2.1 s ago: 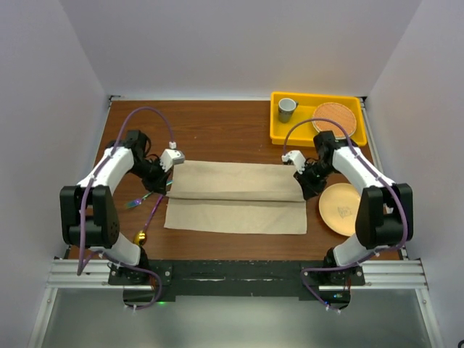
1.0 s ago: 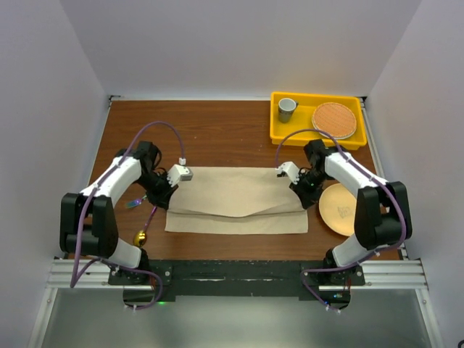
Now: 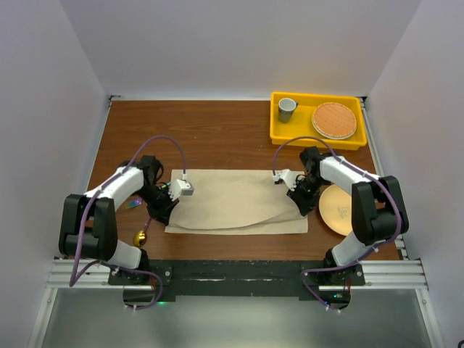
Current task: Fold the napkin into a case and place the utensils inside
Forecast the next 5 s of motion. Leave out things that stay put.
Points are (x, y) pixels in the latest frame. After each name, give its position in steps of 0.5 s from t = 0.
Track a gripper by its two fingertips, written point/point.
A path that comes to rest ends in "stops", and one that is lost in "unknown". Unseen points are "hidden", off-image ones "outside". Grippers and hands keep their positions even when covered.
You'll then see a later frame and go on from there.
robot's left gripper: (168, 224)/(168, 224) (168, 224)/(168, 224) (168, 220)/(168, 220) (167, 220)/(167, 220) (166, 220)/(168, 226) (178, 208)/(179, 211) (179, 207)/(181, 210) (183, 120)/(202, 137) (214, 165)/(227, 167) (226, 180)/(235, 175) (206, 170)/(213, 162)
robot's right gripper: (303, 214)/(303, 214) (303, 218)/(304, 214) (304, 217)/(304, 217) (305, 216)/(305, 216) (303, 224)/(307, 211) (296, 214)/(299, 207) (296, 218)/(300, 211) (271, 136)/(288, 121) (247, 169)/(261, 171) (236, 177)/(247, 183) (246, 177)/(255, 183)

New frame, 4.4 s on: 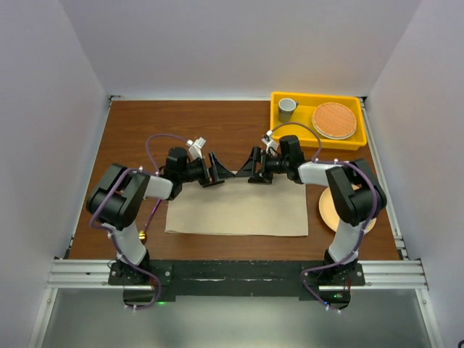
robot's left gripper: (224, 180)/(234, 175) (211, 171)/(218, 163) (202, 170)/(209, 161) (201, 171)/(208, 162) (201, 170)/(208, 162) (202, 165)/(208, 158) (201, 161)/(205, 153) (197, 158)/(202, 150) (197, 156)/(202, 147) (233, 159)/(240, 150) (224, 161)/(231, 148)
robot's right gripper: (236, 175)/(247, 181) (242, 177)/(252, 183) (249, 176)/(259, 182) (269, 171)/(277, 180) (285, 167)/(289, 177) (288, 169)/(291, 177) (289, 171)/(292, 178) (289, 172)/(293, 178) (280, 170)/(287, 177) (247, 155)/(256, 166) (248, 158)/(256, 171)

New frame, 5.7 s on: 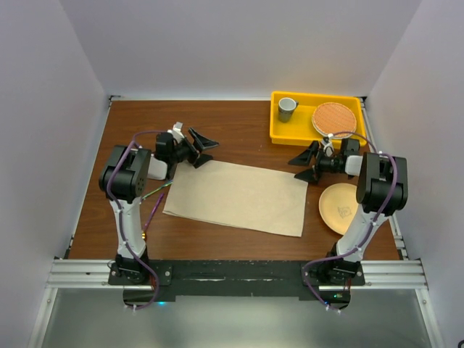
beige cloth napkin: (238, 197) (238, 197) (238, 197) (238, 197) (239, 196) (239, 196) (239, 196) (239, 196) (239, 196) (241, 196) (254, 198)
robot's left gripper: (211, 157)/(218, 144) (238, 158)/(246, 149) (262, 164)/(272, 154) (243, 159)/(251, 147) (203, 145)/(210, 134) (183, 128)/(197, 125) (172, 165)/(178, 166) (171, 185)/(176, 186) (170, 186)/(174, 186) (175, 184)/(175, 184) (213, 172)/(213, 172)
robot's right gripper: (289, 163)/(295, 176) (289, 164)/(296, 177) (288, 165)/(296, 177) (288, 165)/(296, 177) (288, 166)/(296, 178) (285, 165)/(295, 176) (286, 166)/(295, 169) (286, 183)/(295, 186) (287, 186)/(297, 189) (284, 196)/(292, 197) (284, 193)/(292, 195)

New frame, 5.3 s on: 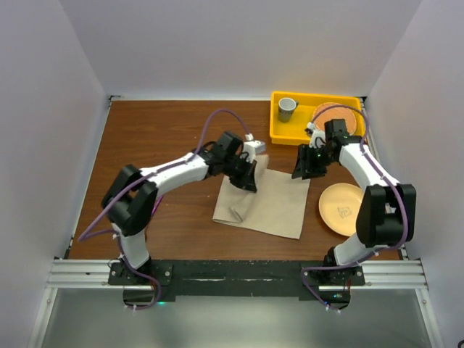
beige cloth napkin: (263, 199) (263, 200) (259, 198) (249, 191) (239, 184) stops
robot's left gripper: (256, 190)/(256, 190) (230, 168)/(241, 172) (219, 195)/(229, 200) (214, 179)/(215, 179) (208, 147)/(214, 158) (216, 166)/(220, 177) (225, 181)/(225, 192) (227, 186)/(226, 196) (229, 184)/(229, 191) (234, 177)/(234, 184) (234, 183)/(233, 186)
robot's right gripper: (293, 177)/(302, 178) (302, 177)/(313, 177) (295, 173)/(308, 173) (293, 173)/(305, 173) (278, 180)/(286, 180) (265, 194)/(269, 194) (263, 204)/(268, 205) (264, 204)/(267, 205) stops

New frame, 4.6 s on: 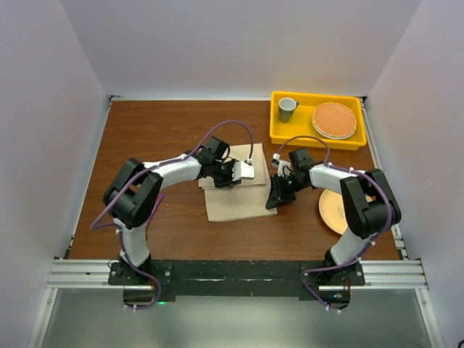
robot's left gripper: (233, 179)/(233, 186) (234, 184)/(234, 186) (234, 182)/(233, 189) (234, 183)/(234, 186) (233, 180)/(233, 181) (233, 179)/(233, 181) (233, 178)/(233, 178) (235, 177)/(235, 177) (235, 195)/(235, 195) (243, 187)/(243, 187) (236, 209)/(236, 209)
robot's right gripper: (266, 207)/(268, 207) (266, 207)/(268, 207) (266, 207)/(268, 207) (266, 207)/(268, 207) (266, 207)/(268, 207) (266, 207)/(268, 207) (266, 207)/(268, 207) (261, 189)/(266, 189) (275, 182)/(280, 183) (274, 187)/(285, 190) (273, 192)/(284, 195)

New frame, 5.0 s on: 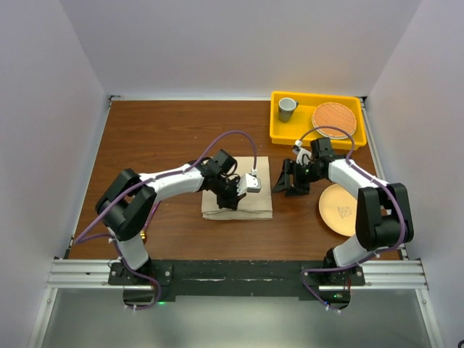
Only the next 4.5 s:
robot's left gripper: (237, 209)/(237, 209) (239, 203)/(239, 203) (235, 209)/(235, 209) (233, 211)/(233, 211) (233, 211)/(233, 211) (234, 212)/(234, 212) (230, 219)/(230, 219) (232, 217)/(232, 217) (235, 213)/(235, 213) (236, 213)/(236, 213)
robot's right gripper: (273, 191)/(284, 195) (273, 192)/(284, 196) (274, 193)/(283, 196) (274, 193)/(281, 196) (273, 194)/(279, 197) (273, 194)/(279, 197) (272, 194)/(279, 197) (270, 195)/(278, 198) (267, 198)/(275, 201) (265, 201)/(272, 203)

